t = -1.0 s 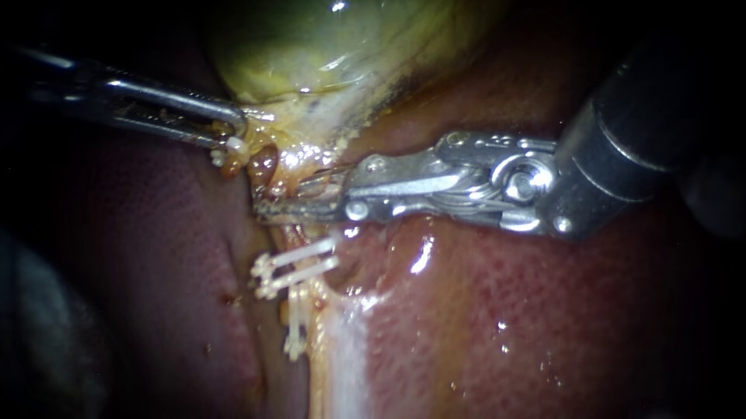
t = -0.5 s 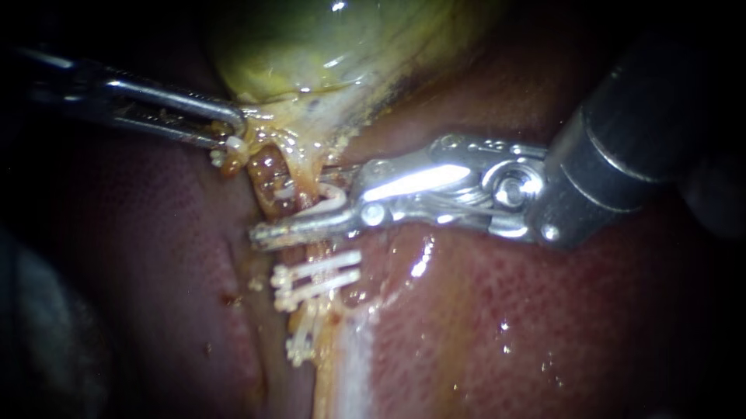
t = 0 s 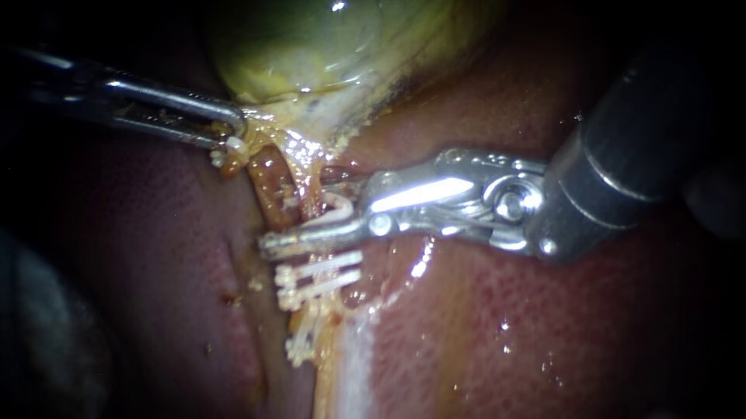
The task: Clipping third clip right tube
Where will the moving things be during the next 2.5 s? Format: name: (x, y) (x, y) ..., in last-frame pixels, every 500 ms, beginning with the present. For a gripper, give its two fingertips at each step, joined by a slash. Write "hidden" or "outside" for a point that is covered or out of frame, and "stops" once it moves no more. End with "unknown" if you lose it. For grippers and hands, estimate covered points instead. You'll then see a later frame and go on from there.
white surgical clip: (312, 212) (298, 204) (284, 171) (272, 144) (272, 138) (277, 145)
yellowish tissue tube: (321, 277) (319, 277) (314, 263) (310, 250) stops
right gripper: (260, 247)/(279, 193) (244, 235)/(259, 185) (225, 199)/(240, 155) (211, 166)/(225, 130) (211, 152)/(224, 127) (221, 157)/(230, 140)

